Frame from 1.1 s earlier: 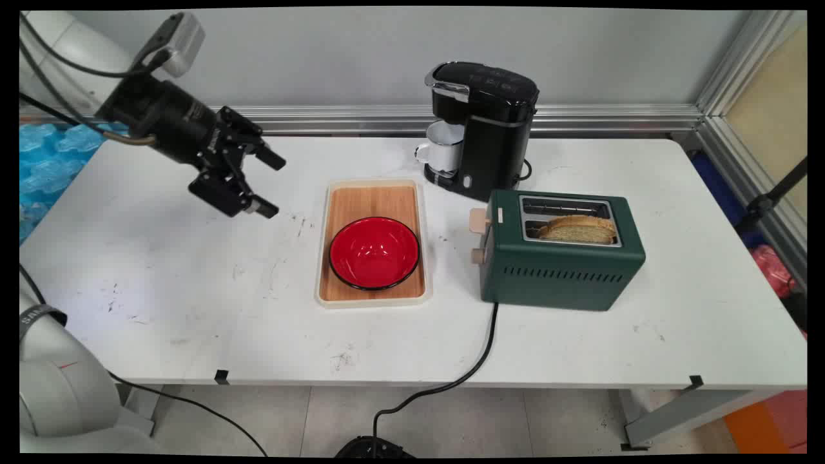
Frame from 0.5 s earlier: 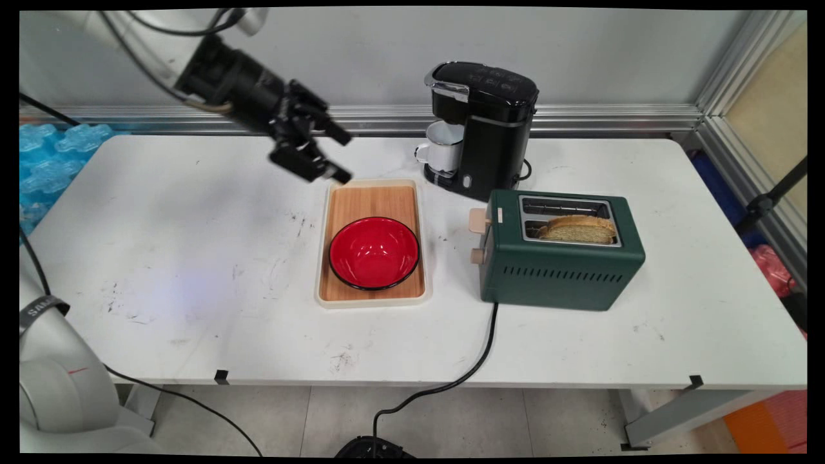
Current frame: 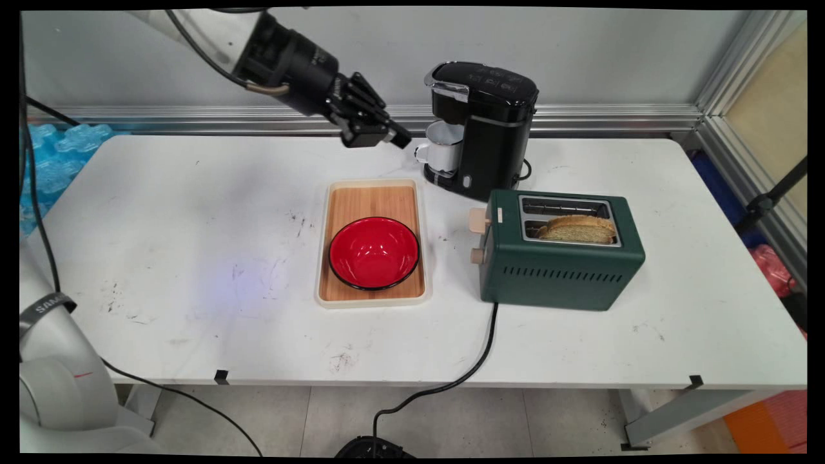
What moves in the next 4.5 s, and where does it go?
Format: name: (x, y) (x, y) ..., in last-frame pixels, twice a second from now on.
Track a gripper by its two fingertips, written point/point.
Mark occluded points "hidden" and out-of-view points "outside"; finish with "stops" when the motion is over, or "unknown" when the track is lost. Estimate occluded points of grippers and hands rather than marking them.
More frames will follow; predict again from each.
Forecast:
black robot gripper: (406, 143)/(409, 137) (424, 156)/(427, 150) (434, 180)/(436, 173) (442, 196)/(444, 189) (452, 202)/(455, 196) (461, 206)/(463, 200) (467, 212)/(469, 206) (472, 218)/(474, 211) (477, 219)/(479, 213) (481, 222)/(483, 215)

